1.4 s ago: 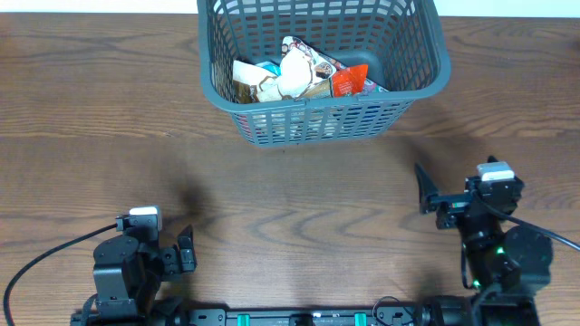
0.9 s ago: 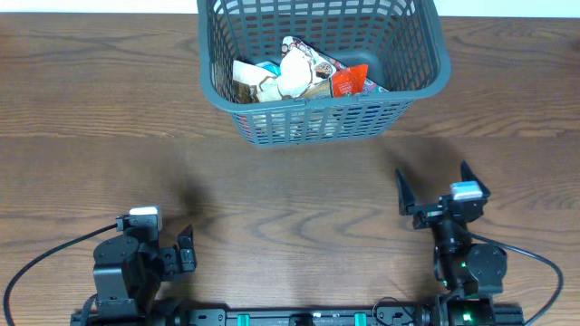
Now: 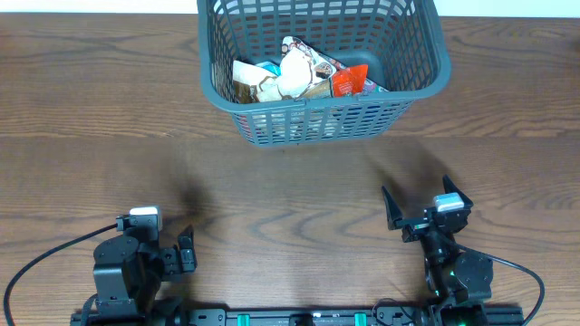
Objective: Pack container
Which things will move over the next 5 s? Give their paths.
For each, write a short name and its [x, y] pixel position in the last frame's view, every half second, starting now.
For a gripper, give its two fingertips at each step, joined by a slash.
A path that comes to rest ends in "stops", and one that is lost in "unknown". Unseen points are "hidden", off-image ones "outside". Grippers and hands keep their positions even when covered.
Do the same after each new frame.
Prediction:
robot's left gripper: [139, 228]/[188, 228] [139, 228]/[188, 228] [139, 228]/[188, 228] [139, 228]/[188, 228] [139, 228]/[188, 228] [126, 186]/[180, 185] [136, 183]/[186, 182] stops
robot's right gripper: [392, 187]/[439, 178] [398, 185]/[446, 179] [415, 179]/[463, 182] stops

